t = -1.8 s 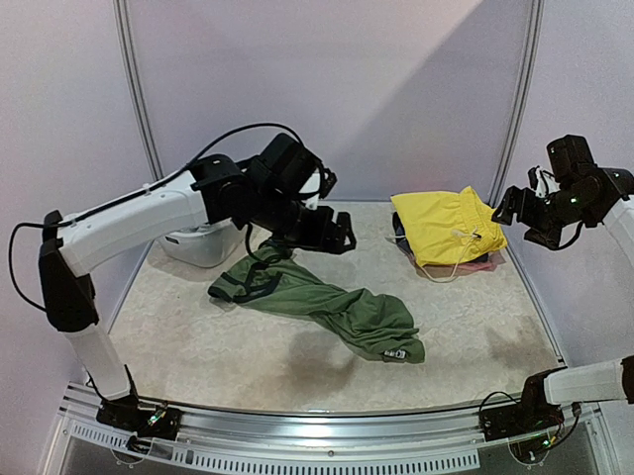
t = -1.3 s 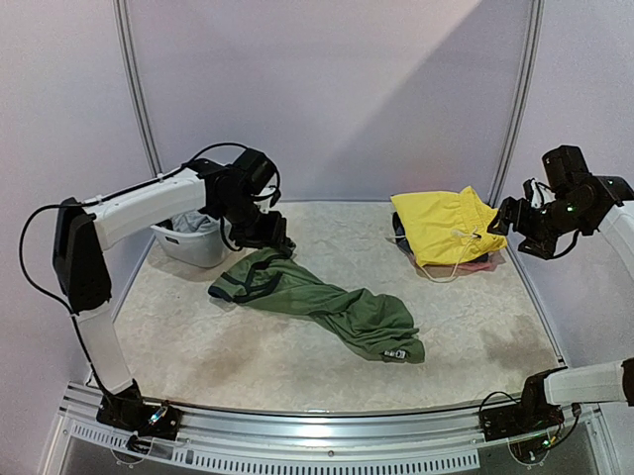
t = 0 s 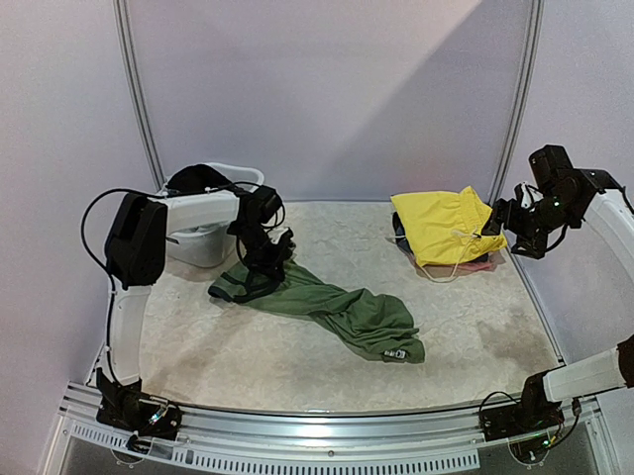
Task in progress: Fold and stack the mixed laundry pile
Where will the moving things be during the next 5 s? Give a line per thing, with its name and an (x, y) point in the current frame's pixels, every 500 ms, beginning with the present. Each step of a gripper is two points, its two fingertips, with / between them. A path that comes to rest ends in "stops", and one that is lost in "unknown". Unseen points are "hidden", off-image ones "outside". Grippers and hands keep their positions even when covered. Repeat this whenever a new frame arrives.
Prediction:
green tank top: (316, 302) (324, 302) (314, 312) (310, 316) (309, 317) (317, 308) (326, 297) (336, 292) (341, 323) stops
robot's left gripper: (282, 280)/(283, 280) (262, 281)/(263, 281) (226, 342)/(226, 342) (220, 354)/(221, 354) (224, 352)/(224, 352) (232, 345)/(233, 345) (261, 269)/(261, 269) (253, 302)/(254, 302) (274, 330)/(275, 331) (273, 333)/(273, 333) (271, 333)/(271, 334)
robot's right gripper: (483, 232)/(512, 250) (463, 240)/(492, 254) (398, 266)/(428, 272) (355, 277)/(382, 281) (345, 290)/(361, 292) (349, 300)/(349, 300) (364, 214)/(364, 214) (431, 279)/(441, 279) (428, 302)/(449, 305) (421, 308)/(438, 313) (416, 304)/(429, 309)

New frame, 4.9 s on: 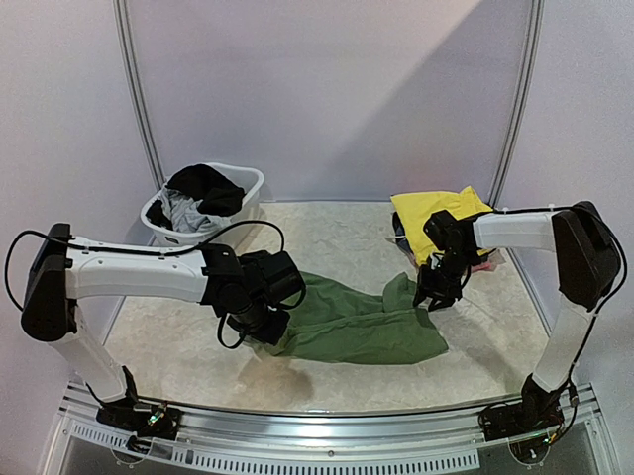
green tank top: (342, 325) (342, 325) (342, 325) (342, 325) (333, 303) (317, 266) (319, 248) (346, 255) (339, 314) (326, 347) (327, 346)
robot's left gripper: (271, 333)/(271, 334) (270, 334)/(271, 334) (271, 333)/(271, 334) (271, 333)/(271, 334) (272, 305)/(273, 305) (238, 202)/(239, 202) (215, 141)/(215, 141) (195, 61)/(195, 61) (260, 208)/(277, 201) (234, 224)/(268, 214) (212, 210)/(243, 223)
robot's right gripper: (415, 304)/(429, 308) (418, 308)/(427, 311) (422, 311)/(432, 314) (422, 311)/(427, 313) (426, 290)/(426, 291) (446, 207)/(447, 208) (492, 140)/(492, 140) (558, 78)/(558, 79) (426, 197)/(444, 201) (419, 218)/(441, 224) (409, 285)/(430, 287)

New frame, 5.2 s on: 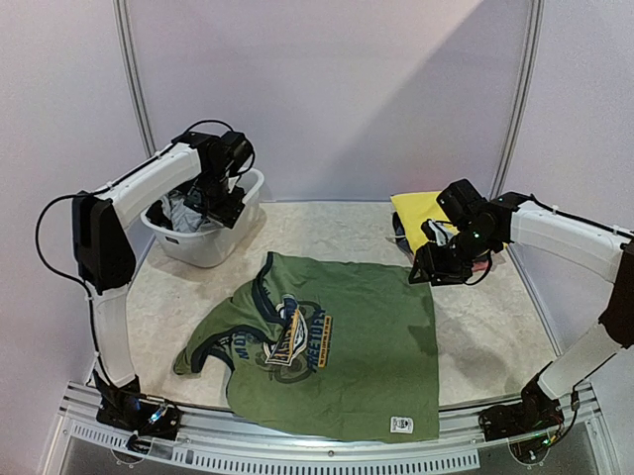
green tank top: (327, 346) (327, 346) (327, 346) (327, 346) (327, 346) (327, 346) (327, 346) (328, 347) (330, 347) (340, 353) (345, 355)
white laundry basket with clothes: (202, 215) (200, 215) (184, 215) (172, 221) (165, 224) stops
robot's left gripper: (200, 212)/(228, 226) (215, 230)/(221, 233) (208, 220)/(211, 222) (187, 225)/(199, 228) (171, 200)/(203, 203) (184, 186)/(220, 193) (199, 235)/(234, 246) (195, 246)/(228, 256) (198, 259)/(229, 271) (227, 279)/(252, 295) (262, 319)/(280, 337)
robot's right gripper: (410, 281)/(432, 283) (410, 280)/(432, 283) (410, 279)/(431, 282) (416, 284)/(437, 286) (429, 317)/(451, 318) (432, 368)/(456, 370) (426, 410)/(454, 412) (413, 431)/(438, 433) (427, 432)/(428, 432) (470, 414)/(470, 414) (479, 412)/(479, 412)

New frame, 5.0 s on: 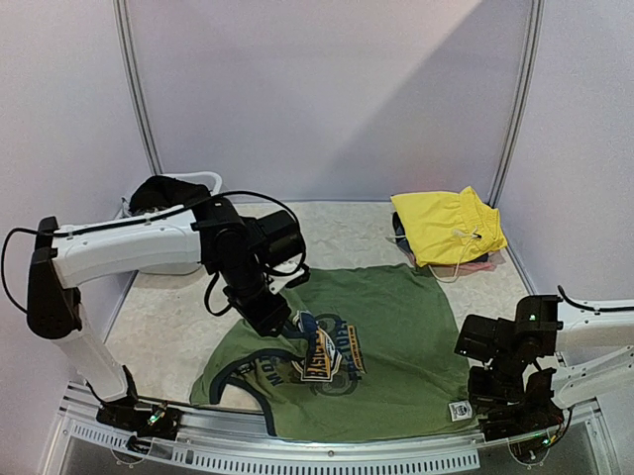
green tank top: (345, 355) (345, 355) (345, 355) (346, 355) (342, 350) (333, 332) (335, 335) (335, 335) (335, 335) (332, 336) (325, 339)
robot's left gripper: (261, 317)/(279, 335) (282, 343)/(300, 357) (297, 338)/(312, 350) (294, 335)/(294, 335) (235, 254)/(235, 254) (207, 221)/(207, 221) (194, 205)/(223, 219) (162, 299)/(191, 302) (174, 333)/(194, 326) (191, 332)/(200, 329) (169, 328)/(170, 328)
robot's right gripper: (479, 412)/(479, 412) (478, 411)/(478, 411) (478, 410)/(478, 411) (481, 413)/(482, 413) (479, 416)/(480, 416) (470, 414)/(471, 414) (445, 352)/(465, 355) (396, 270)/(406, 272) (394, 262)/(398, 263) (395, 274)/(399, 274) (402, 275)/(406, 275)

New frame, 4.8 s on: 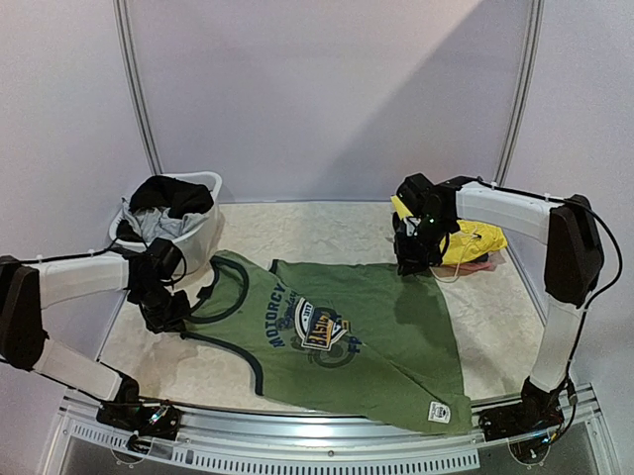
green tank top: (330, 337) (316, 342) (307, 346) stops
robot's left gripper: (183, 329)/(184, 329) (151, 338)/(152, 338) (129, 358)/(143, 349) (136, 341)/(167, 328) (181, 378)/(207, 379) (203, 413)/(224, 418) (222, 417)/(235, 419) (231, 416)/(232, 416) stops
robot's right gripper: (400, 273)/(403, 273) (405, 279)/(409, 279) (410, 271)/(415, 272) (419, 318)/(432, 320) (435, 367)/(451, 370) (436, 384)/(453, 388) (437, 388)/(453, 392) (426, 417)/(445, 420) (429, 428)/(453, 431) (421, 438)/(443, 439) (430, 432)/(443, 434)

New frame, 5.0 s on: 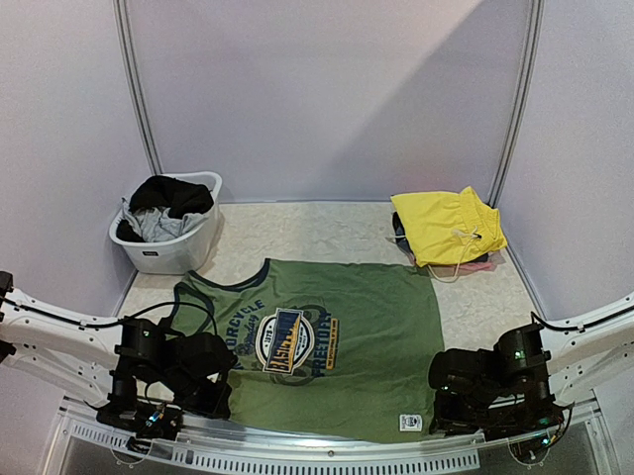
green tank top: (305, 346) (305, 346) (306, 343) (302, 331) (300, 322) stops
robot's left gripper: (227, 416)/(228, 416) (227, 415)/(228, 416) (228, 393)/(230, 393) (229, 364)/(231, 364) (234, 347)/(235, 347) (235, 337)/(236, 337) (236, 332)/(249, 335) (227, 307)/(246, 310) (240, 332)/(257, 334) (252, 333)/(261, 334) (256, 335)/(258, 336)
robot's right gripper: (430, 432)/(443, 434) (429, 436)/(440, 437) (439, 428)/(440, 428) (442, 385)/(443, 386) (449, 359)/(449, 359) (442, 348)/(442, 348) (430, 332)/(442, 333) (432, 309)/(445, 310) (432, 338)/(446, 341) (429, 340)/(441, 343) (432, 344)/(438, 346)

